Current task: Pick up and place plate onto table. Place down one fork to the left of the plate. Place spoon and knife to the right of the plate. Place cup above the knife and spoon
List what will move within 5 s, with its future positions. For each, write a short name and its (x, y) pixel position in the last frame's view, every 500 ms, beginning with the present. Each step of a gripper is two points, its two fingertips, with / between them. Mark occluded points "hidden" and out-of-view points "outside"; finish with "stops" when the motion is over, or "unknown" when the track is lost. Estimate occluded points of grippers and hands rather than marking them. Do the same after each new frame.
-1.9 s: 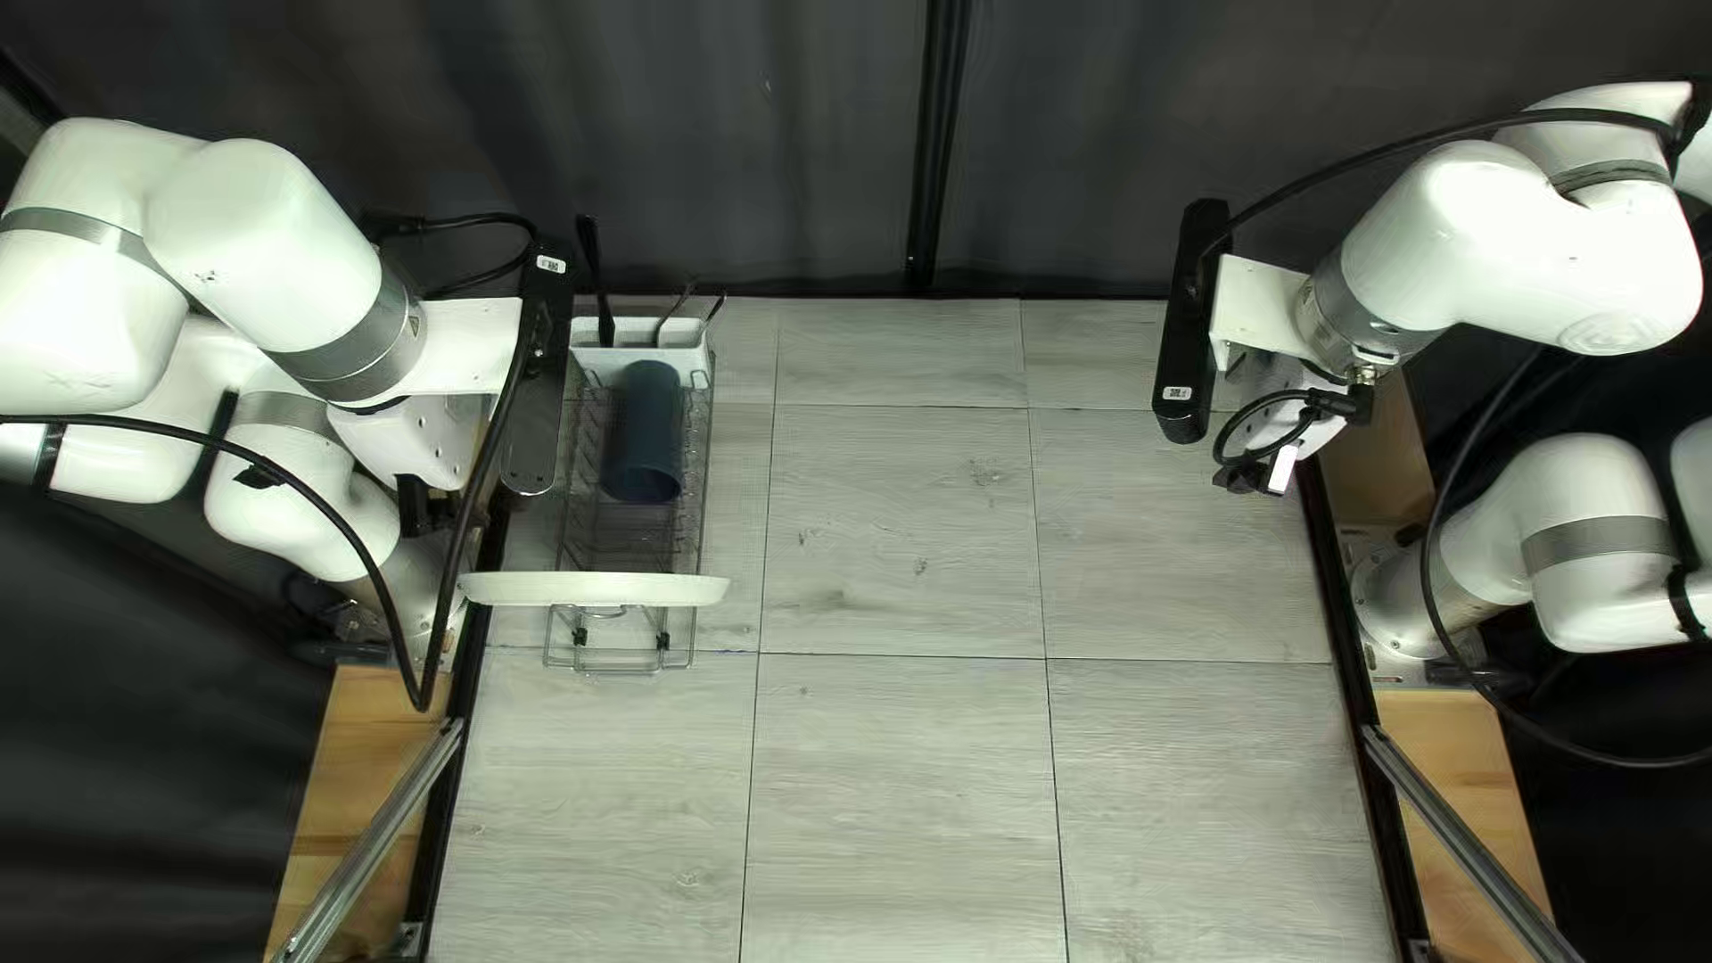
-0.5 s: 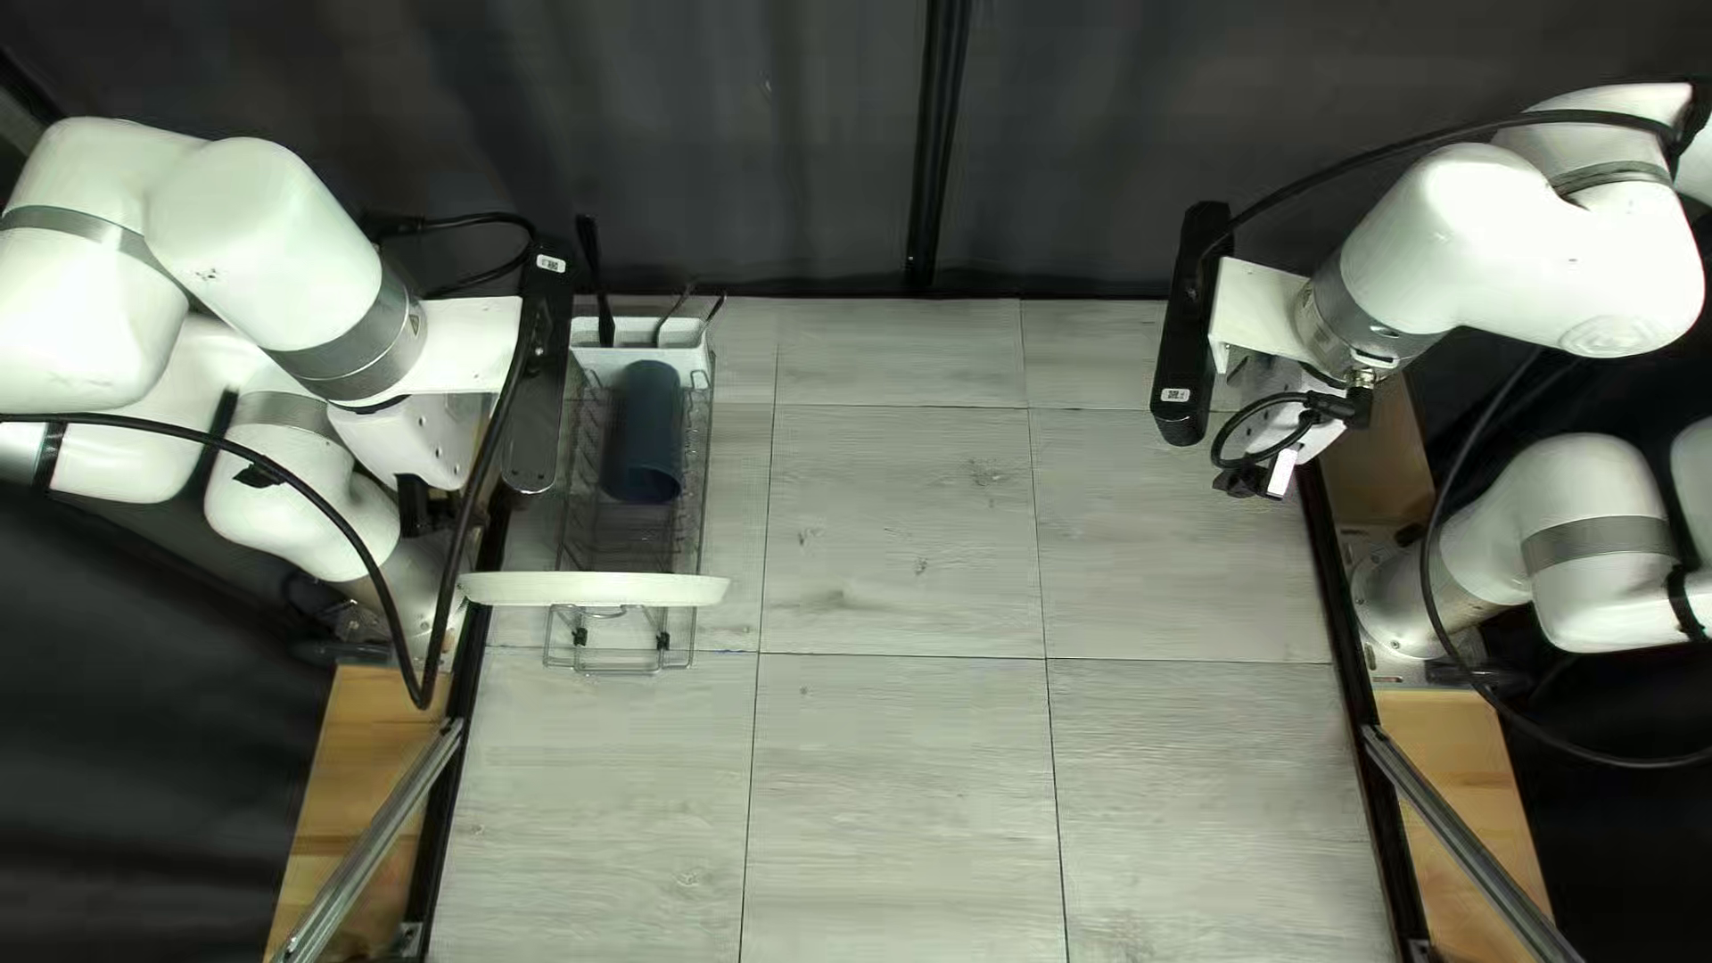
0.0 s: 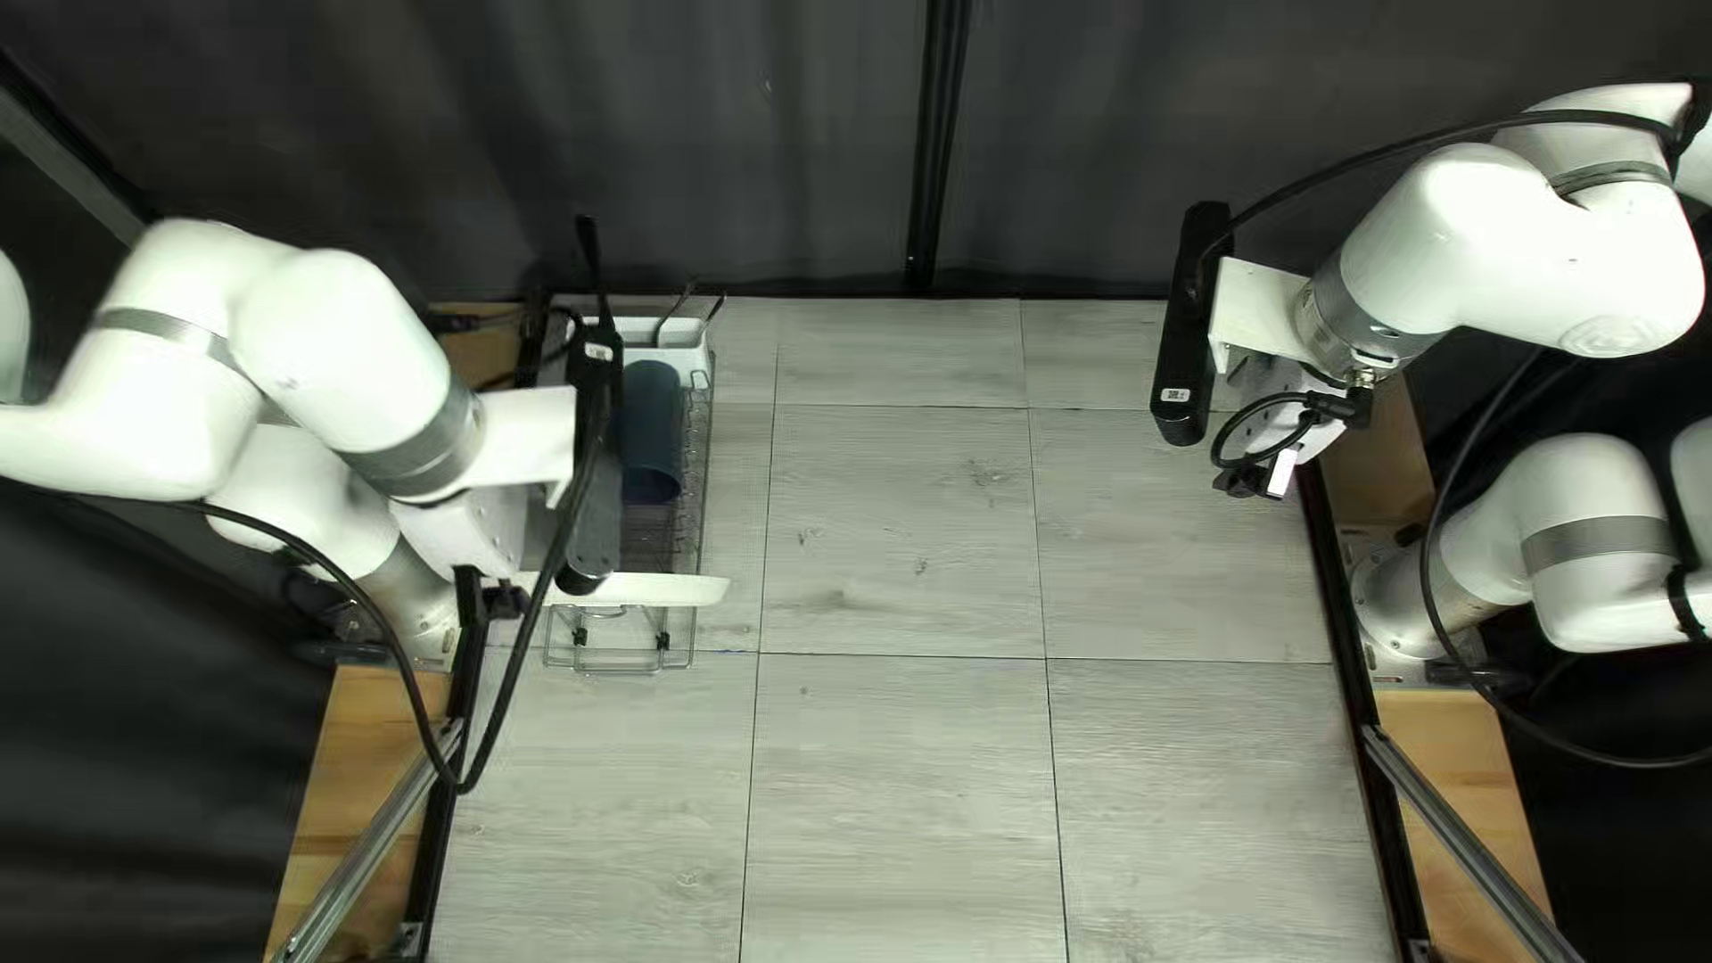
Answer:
white plate: (594, 588) (593, 588) (582, 565) (561, 458) (755, 525) (831, 575) (875, 613) (917, 650) stops
dark blue cup: (645, 433) (645, 433) (647, 417) (647, 387) stops
wire dish rack: (631, 495) (631, 494) (631, 476) (633, 445) stops
robot's left gripper: (523, 497)/(513, 606) (559, 606)/(559, 606) (554, 582)/(554, 582) (490, 541)/(490, 541) (733, 663)/(733, 663) (785, 707)/(785, 707) (860, 748)/(860, 748) (884, 707)/(845, 790) (858, 680)/(817, 769) (782, 606)/(731, 698) (720, 447)/(670, 531)

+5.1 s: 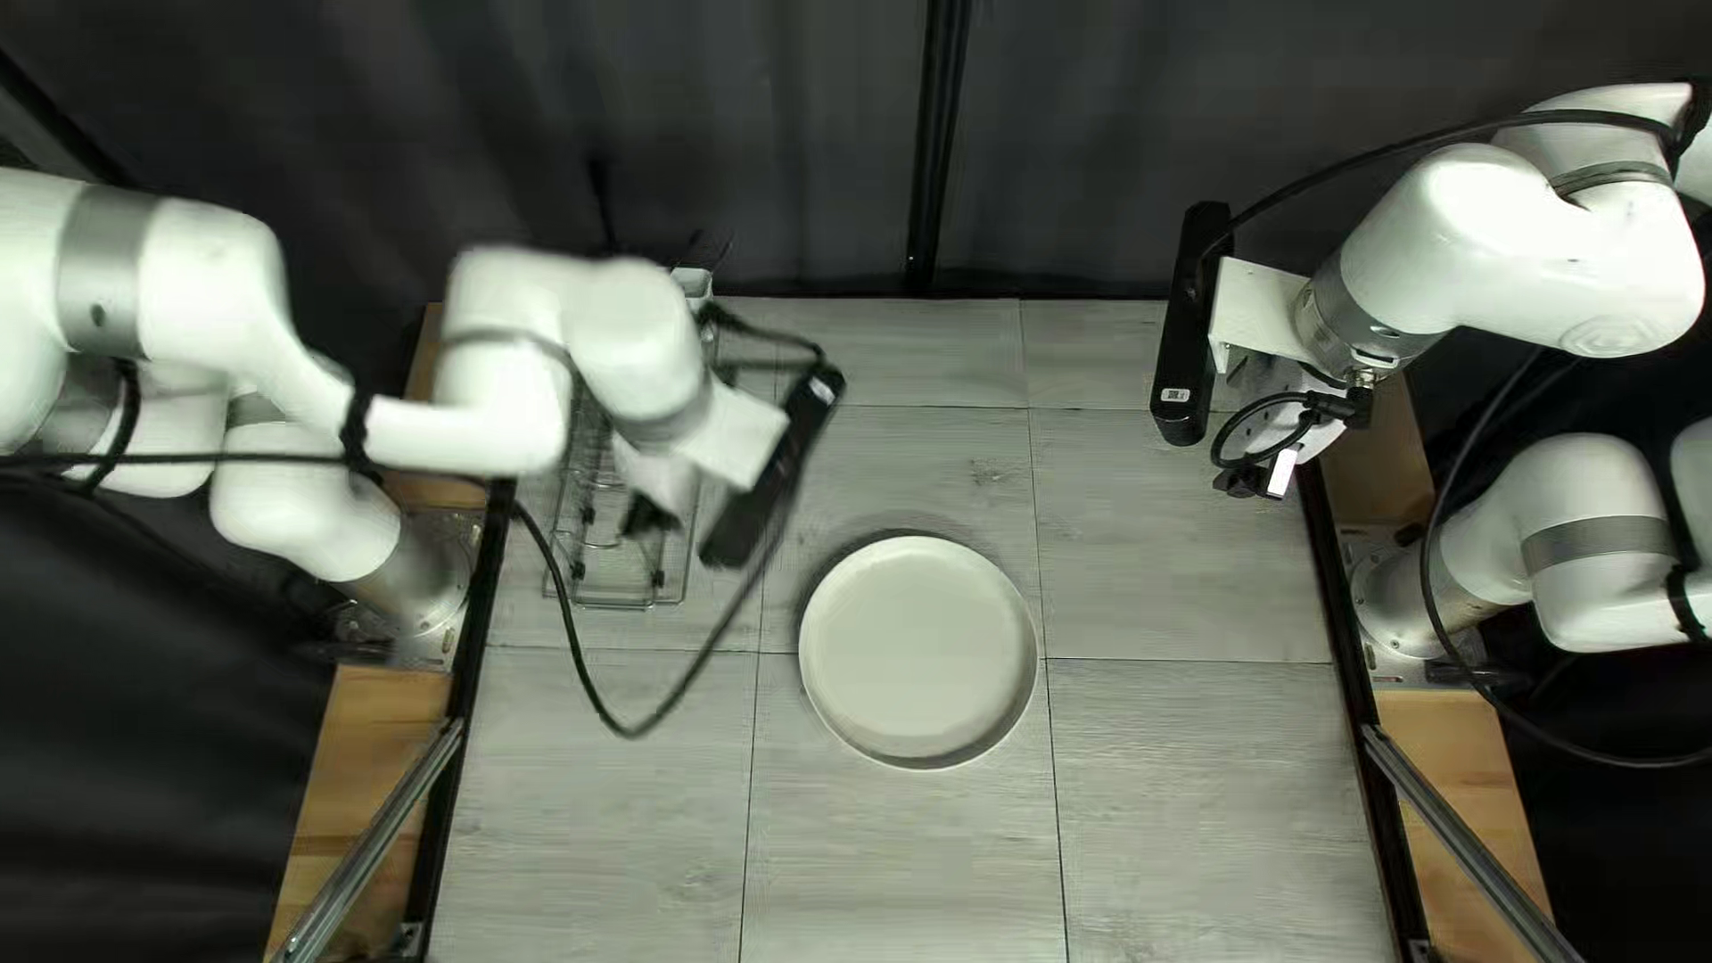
dark blue cup: (647, 380) (647, 380) (647, 380) (647, 380) (647, 380) (647, 380) (646, 381) (642, 383) (650, 391) (697, 422) (746, 445)
robot's left gripper: (711, 430)/(662, 513) (674, 360)/(628, 441) (665, 325)/(605, 391) (654, 334)/(566, 357) (677, 350)/(590, 364) (681, 373)/(598, 375) (679, 377)/(598, 374) (641, 384)/(639, 384) (658, 383)/(658, 383) (696, 411)/(696, 411) (748, 440)/(748, 440)

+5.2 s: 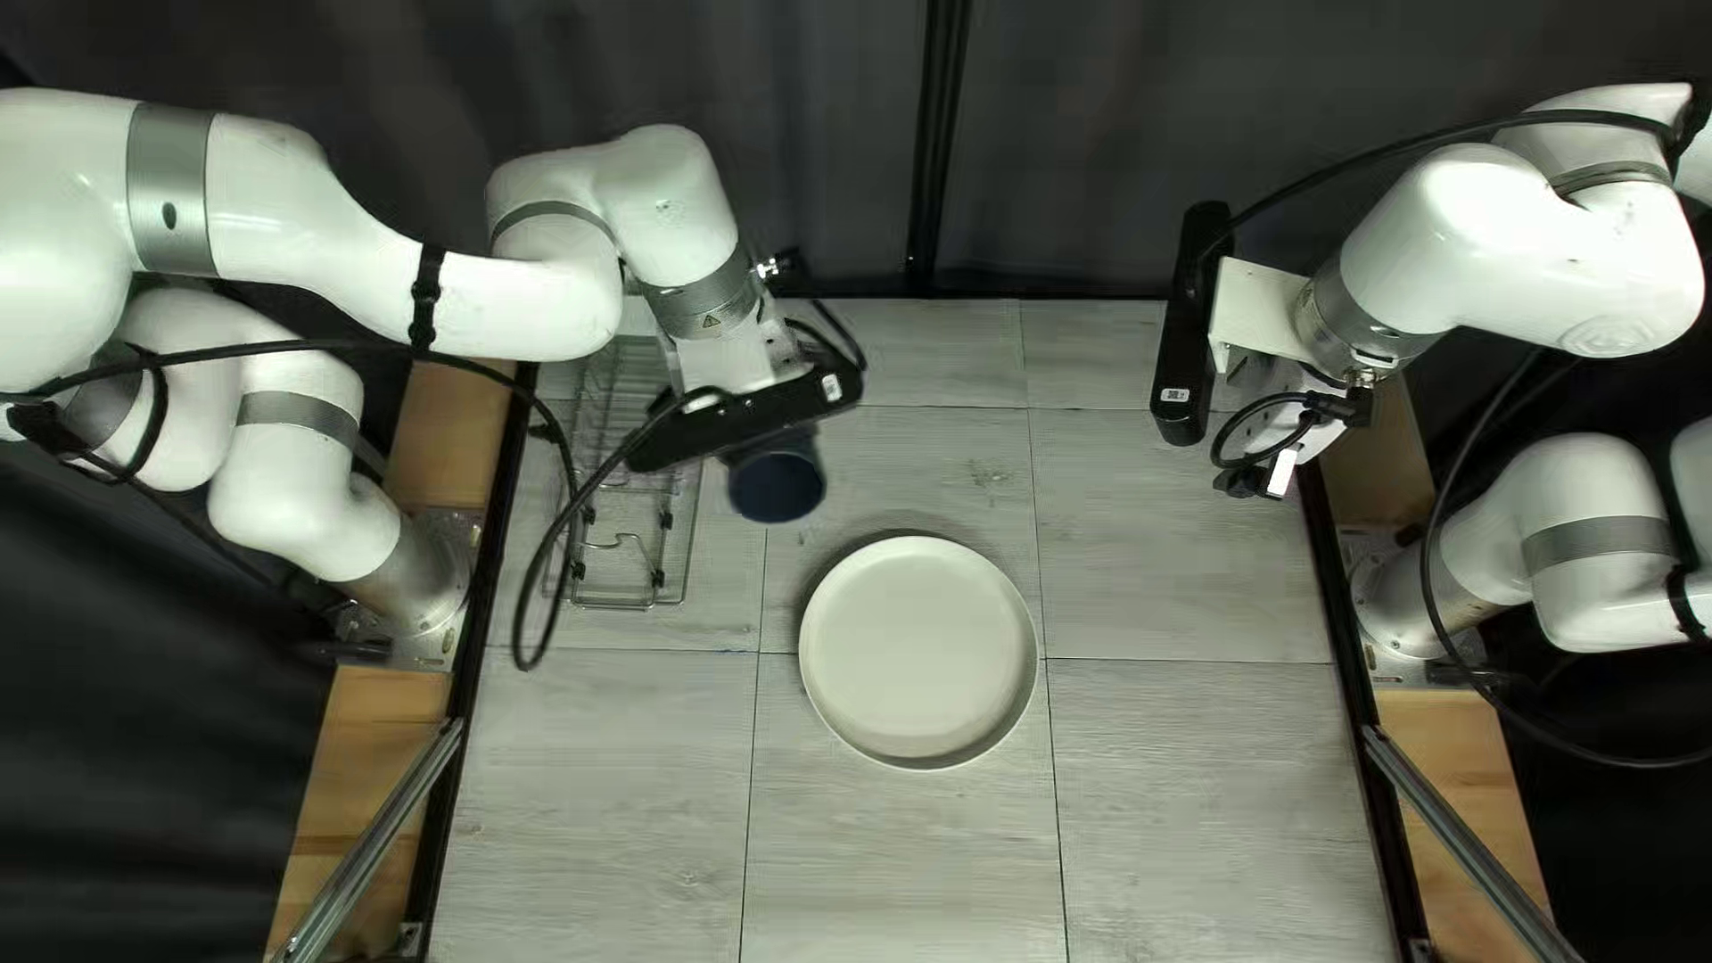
dark blue cup: (765, 455) (817, 471) (852, 472) (874, 474) (879, 476) (884, 478) (883, 485) (892, 484) (900, 483) (904, 487) (911, 496)
robot's left gripper: (775, 439)/(775, 439) (816, 448)/(816, 448) (851, 458)/(851, 458) (869, 459)/(869, 459) (869, 457)/(869, 457) (867, 451)/(867, 451) (867, 491)/(867, 491) (877, 465)/(877, 465) (888, 493)/(888, 493) (884, 496)/(884, 496) (901, 508)/(901, 508)

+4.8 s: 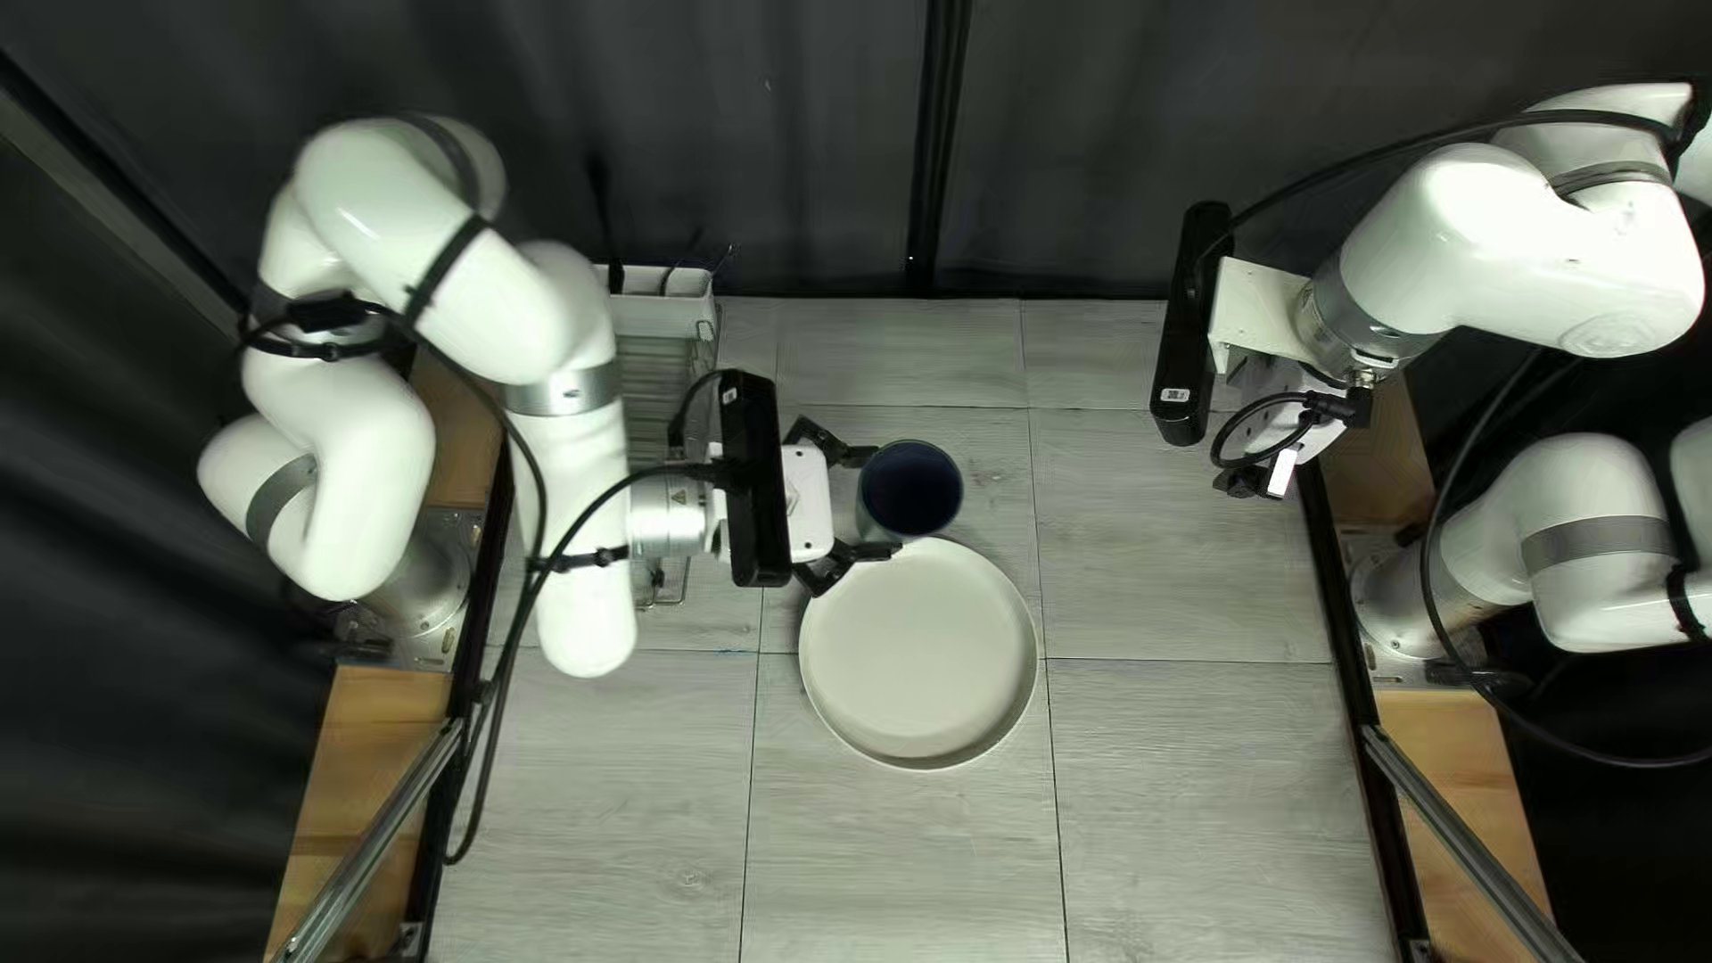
dark blue cup: (907, 492) (918, 501) (927, 506) (951, 546) (942, 619) (934, 639) (919, 639) (898, 622) (888, 613) stops
robot's left gripper: (894, 503)/(894, 503) (906, 513)/(906, 513) (912, 522)/(912, 522) (939, 553)/(939, 553) (927, 643)/(927, 643) (920, 650)/(920, 653) (903, 606)/(908, 695) (885, 564)/(890, 654) (867, 554)/(870, 649) (856, 474)/(850, 576) (851, 420)/(834, 522)

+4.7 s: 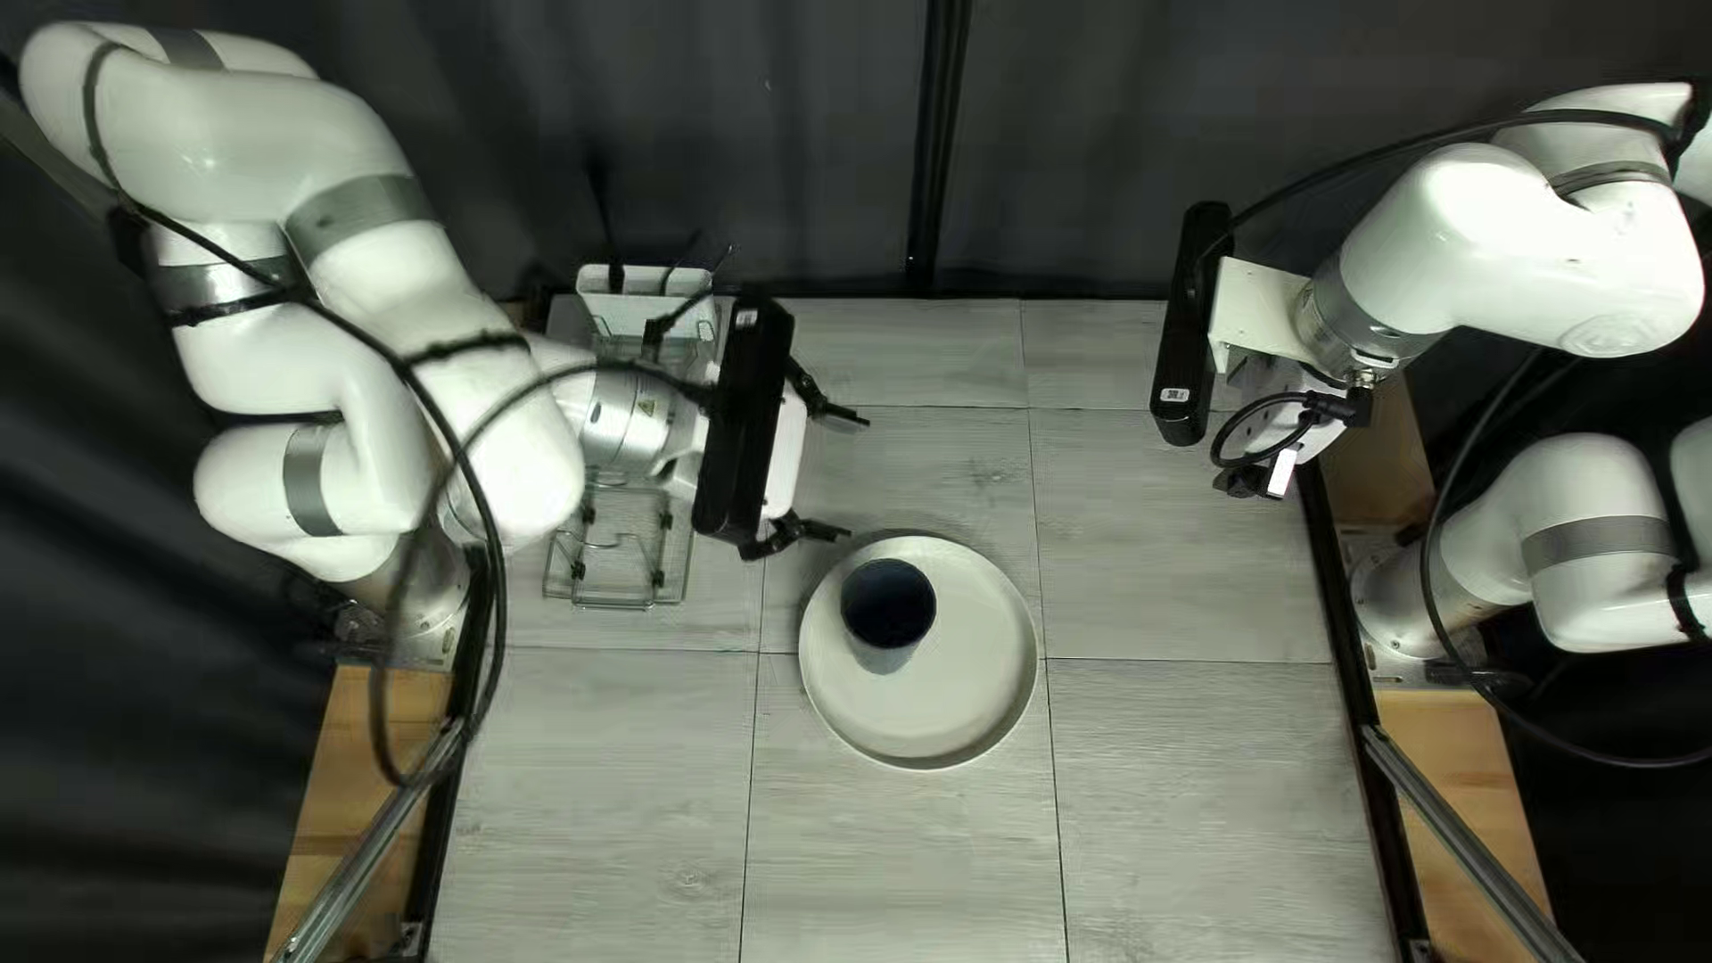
robot's left gripper: (855, 426)/(839, 528) (839, 393)/(811, 491) (838, 378)/(808, 474) (884, 425)/(828, 513) (910, 470)/(841, 554) (858, 428)/(821, 541) (888, 461)/(828, 559) (912, 506)/(844, 615) (925, 438)/(854, 551) (928, 431)/(866, 536) (934, 388)/(875, 496)

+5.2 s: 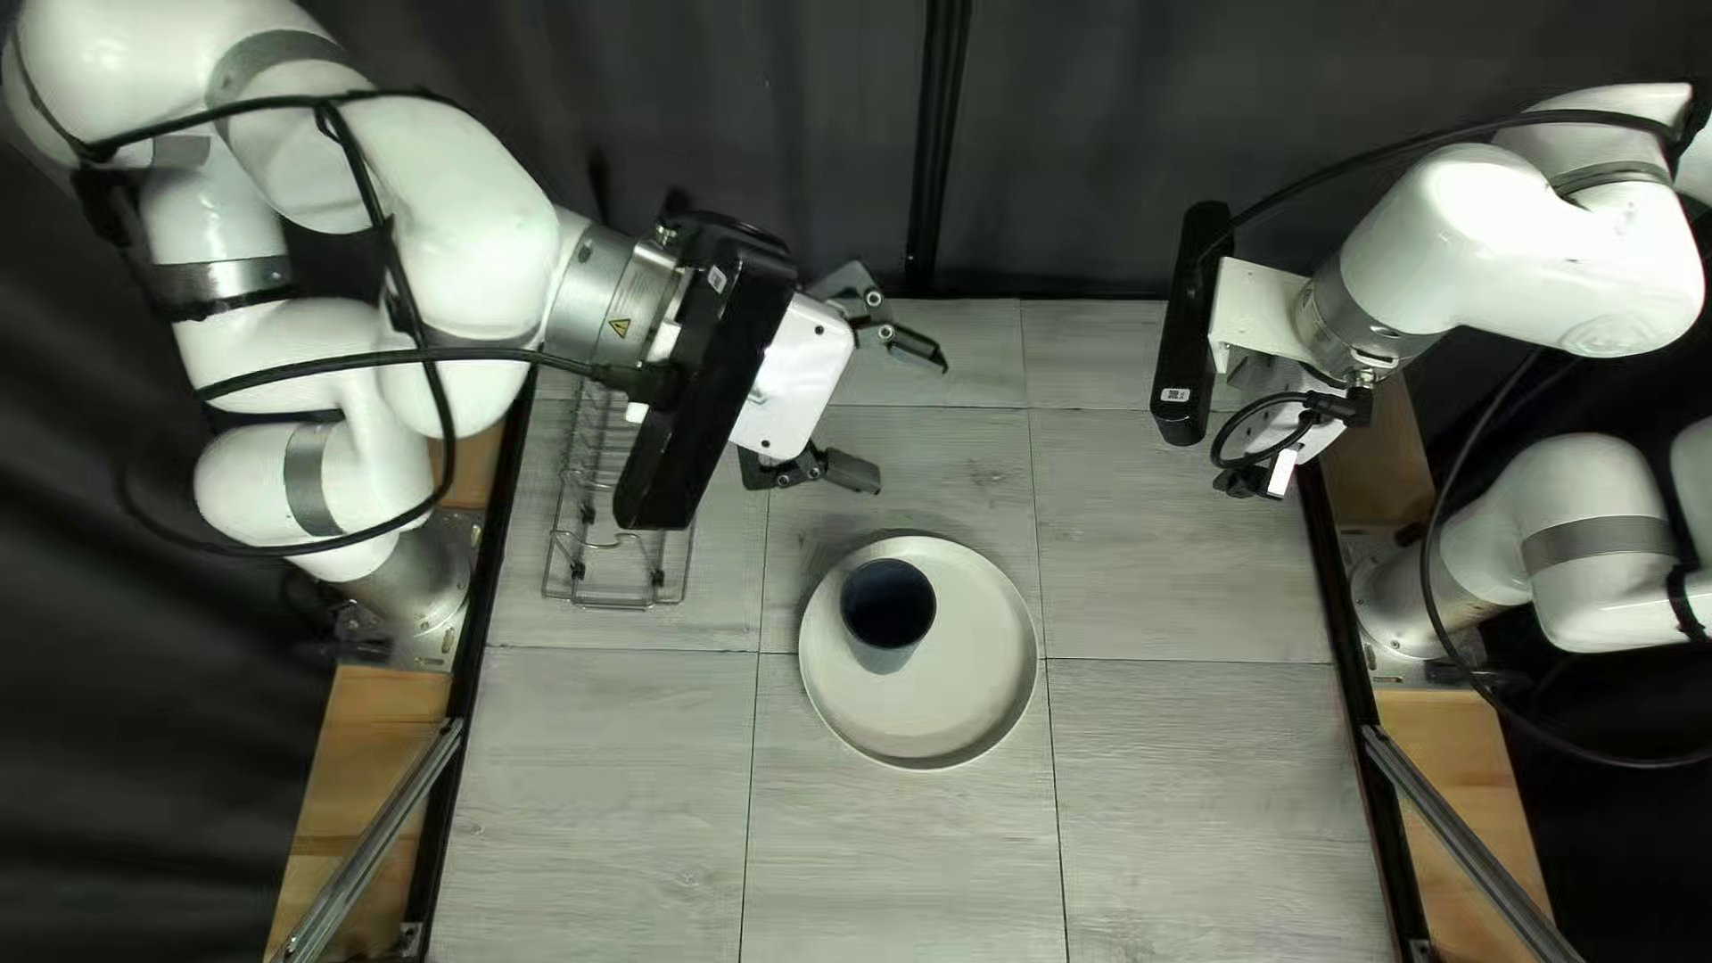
robot's left gripper: (935, 355)/(877, 469) (943, 385)/(885, 494) (948, 325)/(888, 434) (937, 389)/(886, 502) (885, 516)/(843, 618) (896, 560)/(851, 658) (875, 585)/(827, 690) (895, 584)/(839, 688) (921, 592)/(859, 680) (891, 607)/(829, 698) (873, 638)/(812, 733)

